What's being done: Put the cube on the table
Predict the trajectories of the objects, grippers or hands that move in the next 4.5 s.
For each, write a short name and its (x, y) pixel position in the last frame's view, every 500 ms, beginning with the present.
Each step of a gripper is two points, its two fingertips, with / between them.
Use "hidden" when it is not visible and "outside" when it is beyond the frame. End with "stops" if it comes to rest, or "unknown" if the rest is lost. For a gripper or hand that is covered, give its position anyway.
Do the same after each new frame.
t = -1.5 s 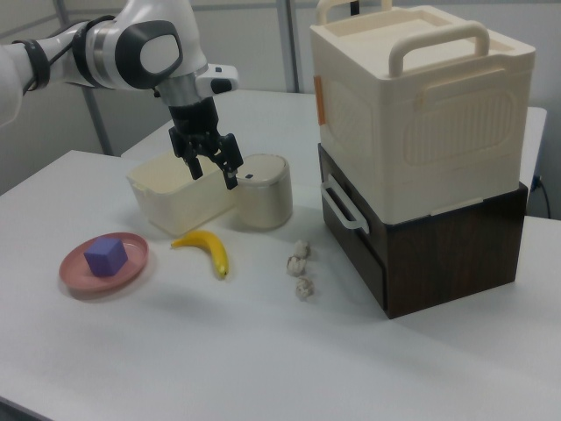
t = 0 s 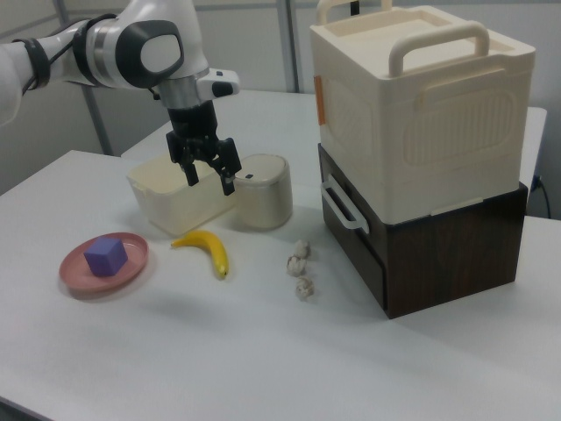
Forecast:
purple cube: (106, 257) (106, 257) (106, 257) (108, 253) (114, 244) (120, 234) (155, 254) (200, 284) (209, 290) (209, 290)
gripper: (229, 193)/(197, 184) (181, 205)/(146, 200) (146, 217)/(111, 214) (130, 236)/(97, 234) (114, 252)/(90, 251) (122, 241)/(102, 241) (189, 243)/(166, 242) (228, 238)/(191, 234) (229, 182)/(190, 175) unknown

